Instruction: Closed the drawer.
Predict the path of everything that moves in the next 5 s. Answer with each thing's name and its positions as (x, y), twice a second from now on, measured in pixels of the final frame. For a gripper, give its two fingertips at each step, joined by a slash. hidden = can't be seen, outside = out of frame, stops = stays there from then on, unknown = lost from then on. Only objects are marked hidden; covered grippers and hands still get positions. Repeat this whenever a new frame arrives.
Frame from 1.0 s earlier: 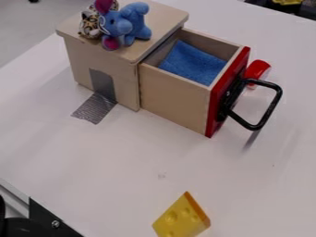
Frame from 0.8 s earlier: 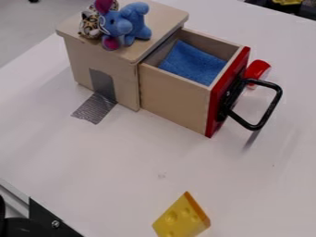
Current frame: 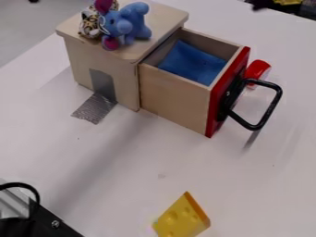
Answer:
wooden drawer with red front and black handle: (195, 80) (195, 80) (195, 80) (195, 81) (193, 80) (185, 79) (157, 66) (157, 65) (150, 63) (137, 58) (130, 56)
black robot gripper: (254, 10)/(288, 13) (279, 50)/(310, 71) (268, 88)/(298, 113) (260, 106)/(286, 129) (252, 119)/(273, 136) (245, 123)/(257, 132) (216, 102)/(226, 109) (216, 95)/(226, 103) (208, 92)/(217, 99) (193, 87)/(203, 93) (180, 83)/(192, 90)

